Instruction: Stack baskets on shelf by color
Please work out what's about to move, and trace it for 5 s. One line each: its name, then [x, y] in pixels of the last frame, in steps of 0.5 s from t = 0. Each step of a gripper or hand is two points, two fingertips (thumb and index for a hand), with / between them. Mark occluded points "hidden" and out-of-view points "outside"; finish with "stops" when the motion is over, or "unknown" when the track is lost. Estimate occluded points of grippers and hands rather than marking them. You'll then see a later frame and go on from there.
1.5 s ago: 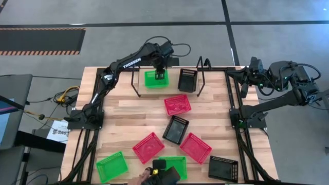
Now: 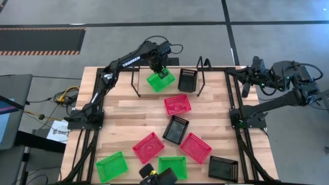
green plastic basket: [160, 80] [164, 80] [168, 79] [170, 80] stops
robot's left gripper: [158, 72]/[158, 72] [161, 71]/[161, 71] [156, 81]/[156, 81] [158, 75]/[158, 75] [161, 80]/[161, 80] [162, 77]/[164, 77] [160, 76]/[164, 77] [153, 74]/[158, 77] [156, 80]/[158, 85] [135, 83]/[139, 88] [122, 95]/[126, 99]
robot's right gripper: [229, 71]/[229, 71] [251, 66]/[251, 66] [279, 65]/[279, 65] [280, 66]/[280, 66] [280, 66]/[280, 66] [280, 66]/[280, 66] [276, 70]/[276, 69] [242, 83]/[242, 83] [208, 103]/[208, 102] [200, 108]/[202, 107] [190, 108]/[192, 106]

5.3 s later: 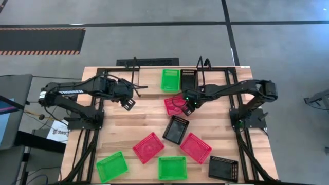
pink plastic basket: [177, 105] [175, 107] [176, 77] [170, 60] [159, 64] [158, 69] [156, 74] [156, 77] [157, 79] [158, 81] [156, 78]
black plastic basket: [176, 130] [177, 138] stops
robot's left gripper: [124, 95]/[128, 98] [124, 95]/[128, 98] [124, 95]/[128, 99] [124, 96]/[128, 99] [123, 90]/[128, 92] [138, 74]/[142, 75] [144, 67]/[148, 67] [147, 68]/[150, 69] [147, 75]/[147, 75] [151, 80]/[154, 81] [147, 75]/[147, 75]
robot's right gripper: [187, 109]/[191, 106] [186, 107]/[186, 107] [185, 74]/[185, 73] [180, 44]/[180, 44] [163, 58]/[163, 58] [159, 68]/[159, 68] [160, 66]/[160, 66] [157, 70]/[157, 70] stops

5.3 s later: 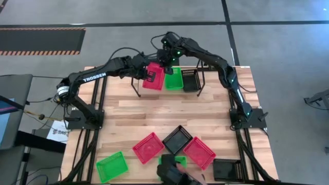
pink plastic basket: [154, 77] [153, 78] [150, 79] [154, 93] [153, 89] [149, 82] [147, 77] [148, 77] [149, 80] [149, 83] [148, 79]
hand on the left: outside outside outside outside outside outside outside outside [141, 184]/[137, 180] [153, 183]/[149, 179] [161, 180]/[157, 175]
hand on the right: [180, 172]/[177, 164] [205, 173]/[203, 165] [250, 182]/[254, 178] [249, 173]/[253, 168] [247, 169]/[251, 164] [247, 168]/[251, 163] [246, 171]/[250, 167] outside outside outside outside
robot's left gripper: [146, 75]/[146, 75] [144, 77]/[144, 77] [141, 80]/[141, 80] [146, 93]/[146, 93] [147, 90]/[147, 90] [138, 80]/[138, 80] [138, 72]/[138, 72] [143, 65]/[143, 65] [154, 77]/[154, 77] stops
robot's right gripper: [160, 65]/[160, 61] [173, 45]/[175, 36] [200, 25]/[204, 17] [203, 27]/[207, 19] [200, 31]/[204, 23] [202, 29]/[206, 22] [201, 30]/[206, 24] [197, 40]/[201, 35] [193, 45]/[197, 40] [193, 50]/[197, 45] [195, 55]/[198, 50]

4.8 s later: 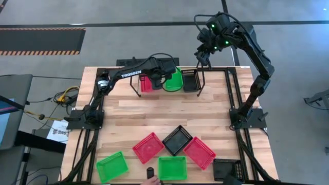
hand on the left: [160, 181]/[156, 176] [162, 179]/[159, 174] [162, 179]/[159, 174] [164, 180]/[160, 175] [165, 181]/[161, 175] [166, 180]/[160, 175] [158, 183]/[153, 182] outside outside outside outside
robot's left gripper: [155, 76]/[155, 76] [153, 76]/[153, 76] [157, 79]/[157, 79] [159, 81]/[159, 81] [161, 80]/[161, 80] [164, 80]/[161, 81] [166, 67]/[165, 70] [143, 63]/[143, 63] [120, 62]/[120, 62] [114, 80]/[114, 80] [118, 81]/[118, 81]
robot's right gripper: [194, 55]/[197, 50] [197, 55]/[200, 50] [196, 56]/[199, 51] [195, 56]/[198, 51] [196, 57]/[198, 52] [196, 57]/[198, 52] [198, 54]/[201, 49] [208, 54]/[209, 54] [182, 78]/[182, 78] [170, 103]/[170, 103] [163, 112]/[163, 112]

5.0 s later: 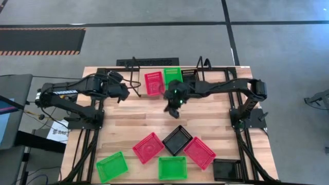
robot's left gripper: [118, 81]/[118, 81] [126, 81]/[126, 81] [126, 81]/[126, 81] [126, 81]/[126, 81] [126, 81]/[126, 81] [126, 81]/[126, 81] [126, 82]/[126, 82] [127, 83]/[127, 83] stops
robot's right gripper: [163, 112]/[163, 112] [160, 103]/[160, 103] [156, 106]/[156, 106] [153, 101]/[153, 101] [149, 93]/[149, 93] [148, 88]/[148, 88] [152, 105]/[152, 105] [149, 94]/[149, 94] [148, 91]/[148, 91] [168, 77]/[168, 77] [168, 86]/[168, 86]

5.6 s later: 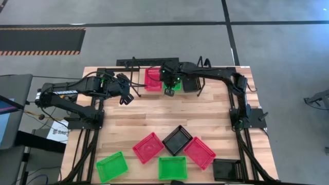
robot's right gripper: [166, 83]/[166, 83] [184, 78]/[184, 78] [183, 71]/[183, 71] [188, 72]/[188, 72] [187, 85]/[187, 85] [180, 87]/[180, 87] [188, 87]/[188, 87] [208, 106]/[208, 106] [209, 117]/[209, 117] [190, 116]/[191, 116] [184, 132]/[187, 128]

